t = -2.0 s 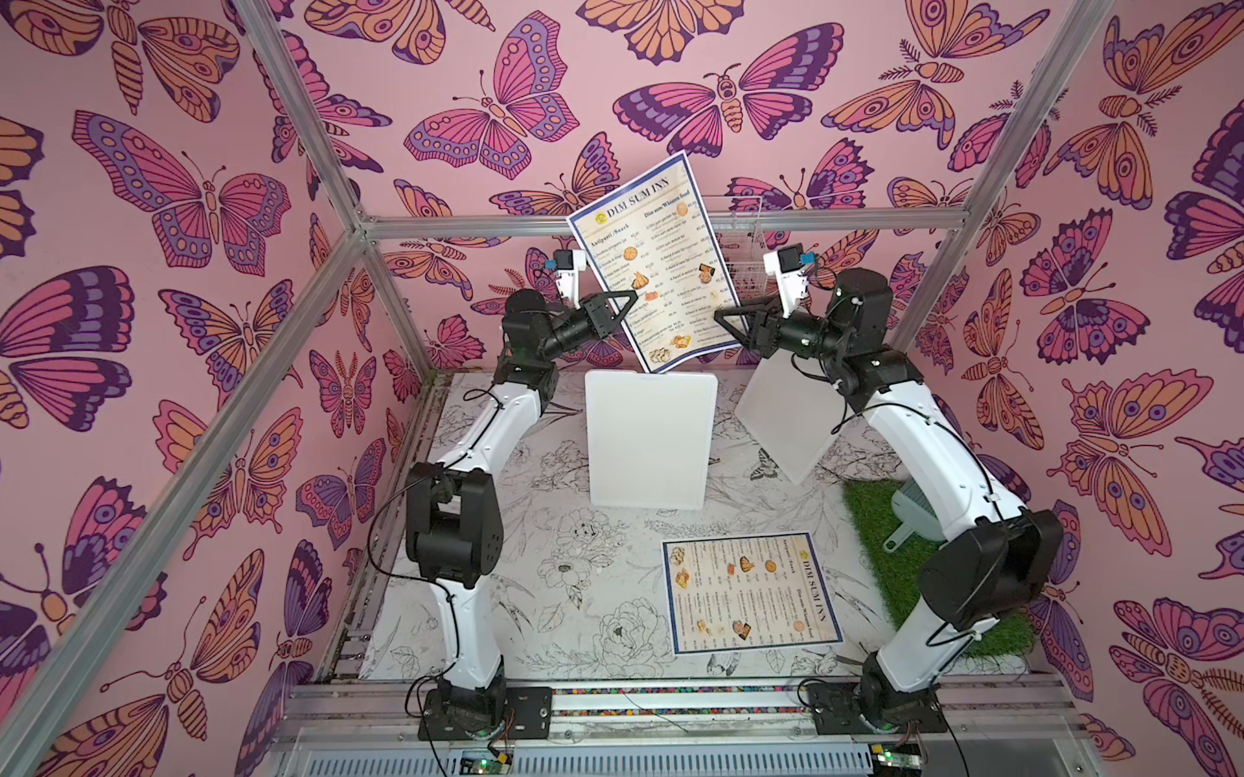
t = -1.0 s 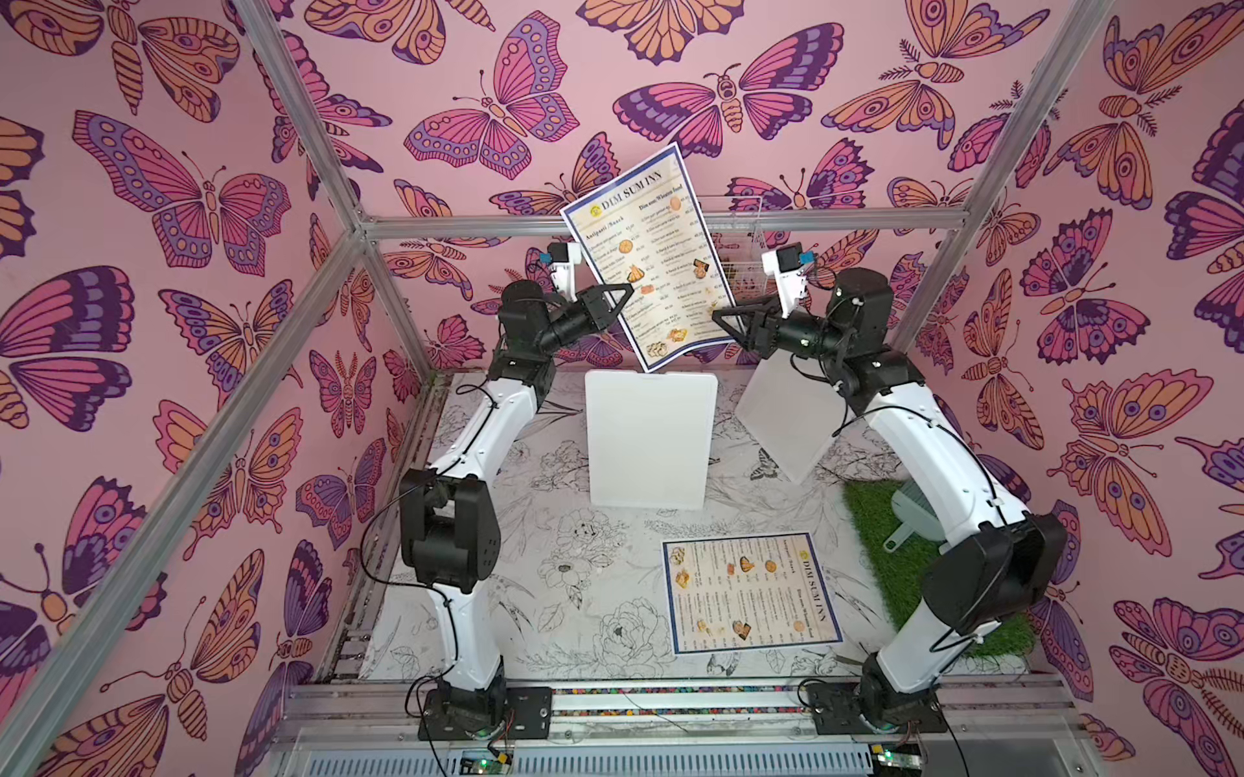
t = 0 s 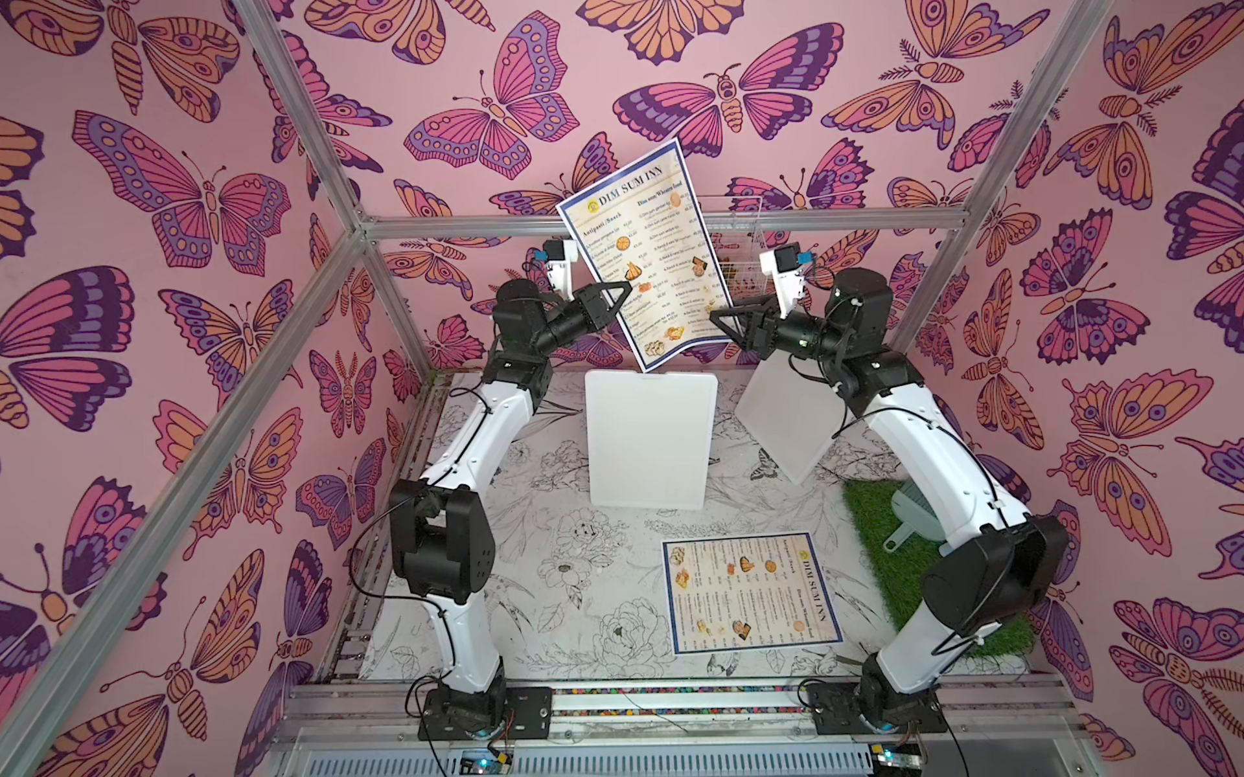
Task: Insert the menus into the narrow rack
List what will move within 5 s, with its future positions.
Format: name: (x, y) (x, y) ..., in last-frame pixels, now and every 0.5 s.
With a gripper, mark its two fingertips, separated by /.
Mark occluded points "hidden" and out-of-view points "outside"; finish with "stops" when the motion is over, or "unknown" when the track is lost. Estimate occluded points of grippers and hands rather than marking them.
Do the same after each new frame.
dim sum menu sheet: (651, 258) (649, 264) (648, 267) (643, 268) (637, 273) (632, 280) (638, 282) (641, 287) (635, 296) stops
robot's left gripper: (631, 286)/(632, 286) (632, 293)/(632, 293) (630, 296)/(631, 295) (627, 299)/(627, 299) (620, 306)/(620, 306) (617, 308)/(617, 308) (618, 308)/(618, 308) (614, 313)/(615, 313) (606, 318)/(606, 318) stops

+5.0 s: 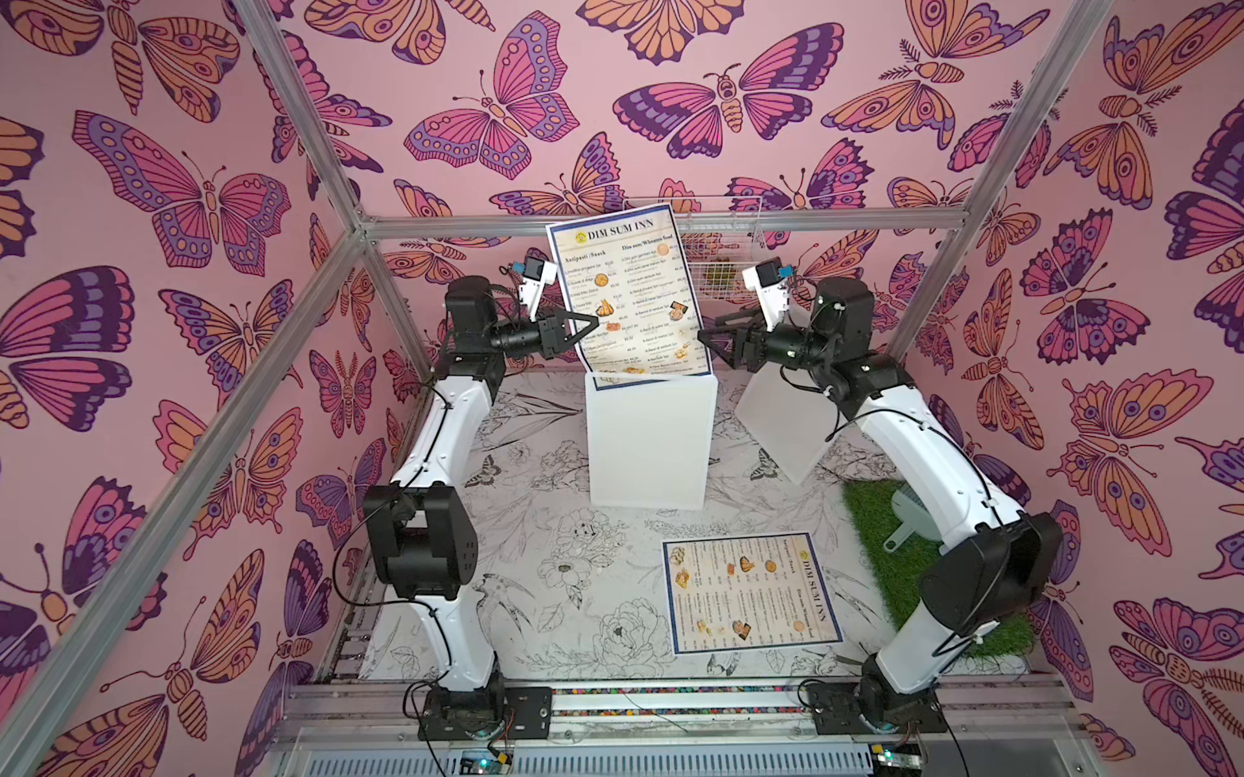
dim sum menu sheet: (630, 295) (631, 297) (633, 297) (635, 297) (638, 297) (643, 312) (648, 318) (649, 322) (651, 319) (653, 330) (655, 334)
robot's right gripper: (699, 334)/(717, 321) (695, 318)/(714, 307) (685, 301)/(700, 297) (685, 294)/(692, 294) (688, 288)/(689, 288) (687, 303)/(688, 303) (697, 295)/(698, 295) (696, 300)/(699, 297) (696, 299)/(699, 297) (698, 311)/(699, 310) (693, 314)/(697, 310)

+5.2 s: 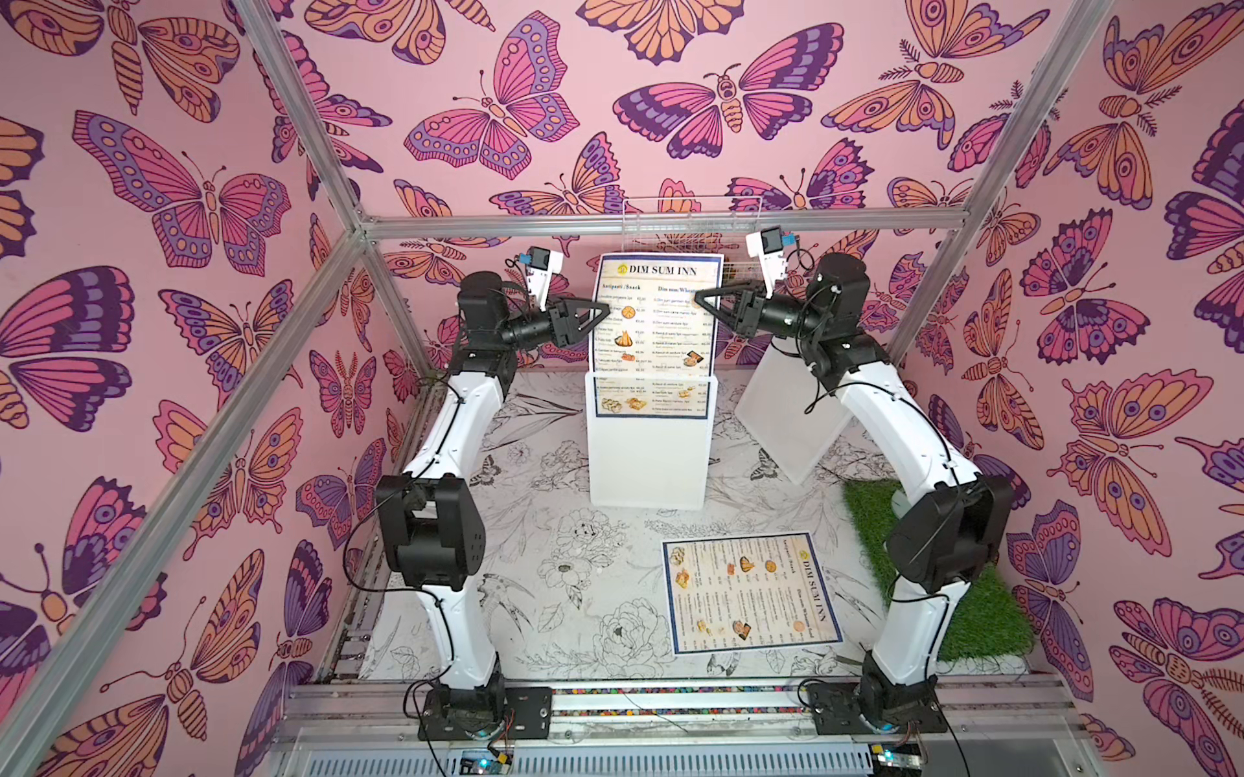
dim sum menu sheet: (655, 336) (654, 343) (653, 350) (652, 360) (651, 375) (651, 385) (651, 390) (651, 395) (651, 405) stops
robot's left gripper: (603, 306)/(611, 309) (602, 308)/(610, 312) (603, 307)/(610, 310) (603, 315)/(610, 318) (603, 315)/(610, 319) (603, 324)/(610, 328) (603, 325)/(610, 329) (602, 328)/(610, 331) (603, 322)/(610, 326) (603, 328)/(610, 332) (603, 333)/(610, 337)
robot's right gripper: (696, 296)/(699, 292) (693, 318)/(694, 317) (694, 304)/(697, 301) (692, 319)/(693, 318) (694, 308)/(695, 306) (689, 329)/(692, 327) (691, 321)/(692, 320) (688, 315)/(698, 308) (667, 287)/(686, 280) (641, 316)/(660, 312) (639, 333)/(657, 328)

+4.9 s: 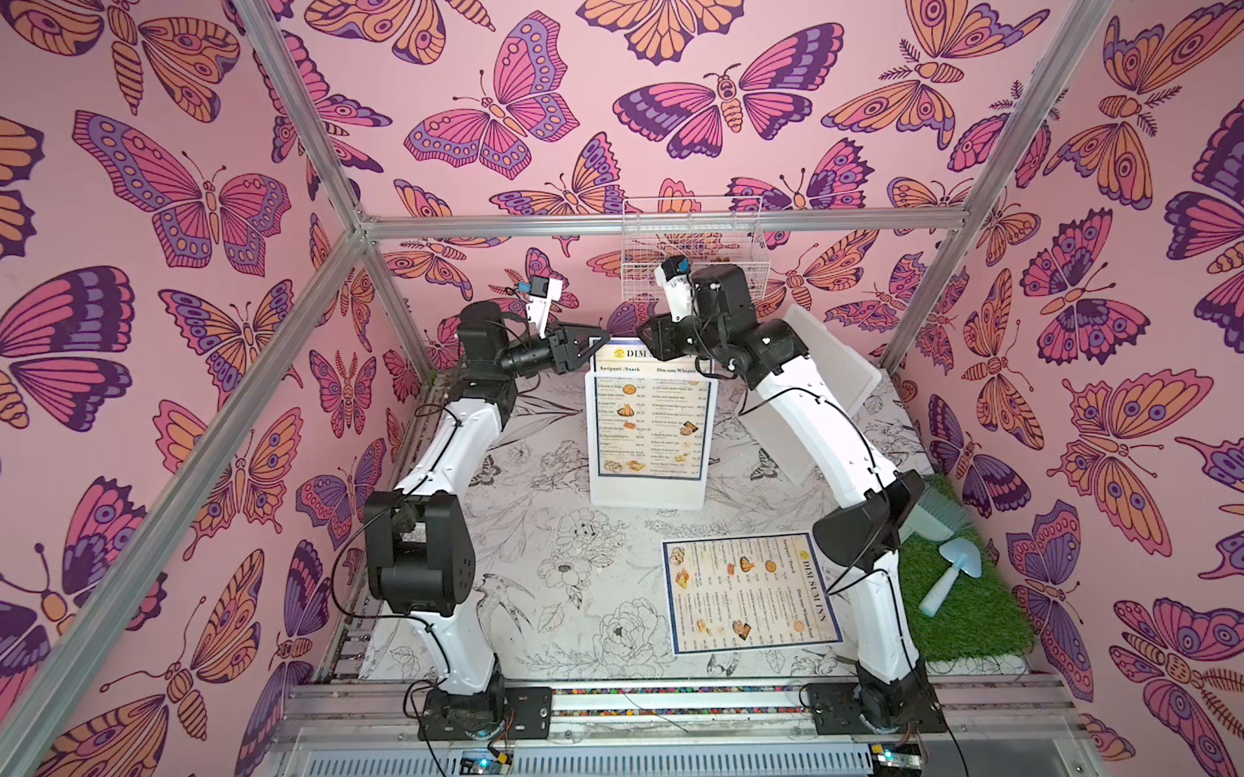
dim sum menu sheet: (651, 410) (651, 413) (651, 417) (651, 421) (649, 434) (649, 437) (649, 437) (649, 437) (649, 437) (649, 437) (638, 432)
robot's left gripper: (603, 331)/(610, 335) (603, 334)/(610, 337) (601, 333)/(609, 337) (600, 335)/(609, 339) (600, 338)/(609, 341) (597, 341)/(607, 344) (589, 341)/(601, 344) (591, 351)/(603, 353) (586, 378)/(611, 382) (585, 471)/(627, 474) (558, 446)/(600, 446)
robot's right gripper: (637, 330)/(655, 325) (644, 338)/(661, 333) (645, 342)/(661, 337) (645, 338)/(662, 333) (643, 365)/(659, 359) (642, 358)/(659, 352) (642, 358)/(659, 351) (642, 367)/(658, 361) (693, 382)/(725, 371) (704, 471)/(732, 463) (695, 461)/(713, 457)

